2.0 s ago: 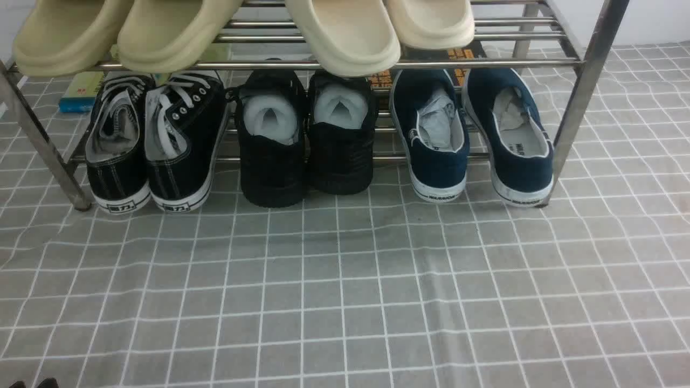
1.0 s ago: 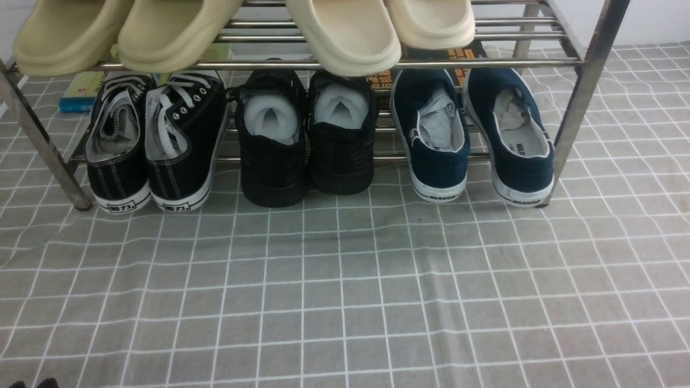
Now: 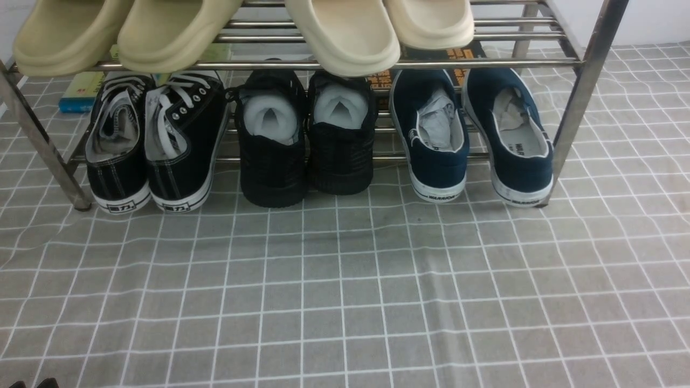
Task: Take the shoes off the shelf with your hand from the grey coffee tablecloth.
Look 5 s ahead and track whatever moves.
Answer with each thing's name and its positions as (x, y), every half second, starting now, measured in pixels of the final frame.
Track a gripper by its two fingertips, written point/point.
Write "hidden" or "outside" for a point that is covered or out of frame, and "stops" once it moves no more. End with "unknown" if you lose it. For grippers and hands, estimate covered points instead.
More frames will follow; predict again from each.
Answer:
navy slip-on shoe: (430, 133) (430, 133) (430, 133) (430, 133) (450, 143) (468, 189) (439, 263) (419, 285) (408, 288) (402, 297) (402, 297)
navy slip-on shoe: (510, 134) (510, 134) (510, 134) (510, 134) (512, 134) (514, 134) (514, 134) (514, 134) (514, 134) (515, 137) (519, 154)
robot's right gripper: outside (592, 263)/(600, 263) (438, 178)/(468, 164) (402, 165)/(432, 145) (437, 176)/(440, 173) (432, 245)/(436, 241) (422, 333)/(426, 329) (384, 322)/(388, 318) (369, 323)/(395, 305) (456, 175)/(495, 155) (492, 168)/(517, 154)

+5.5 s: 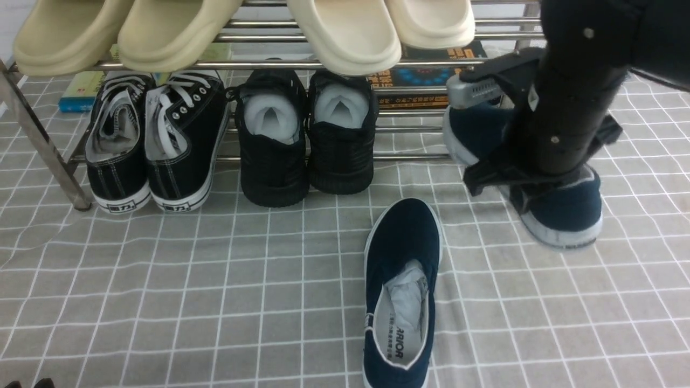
navy slip-on shoe: (523, 171) (511, 262) (512, 264) (501, 293) stops
robot's right gripper: (520, 207)/(524, 206) (502, 297)/(506, 296) (498, 295)/(503, 294) (468, 306)/(508, 297) (620, 237)/(620, 237) (572, 269)/(572, 269) (573, 281)/(574, 280) outside outside stops

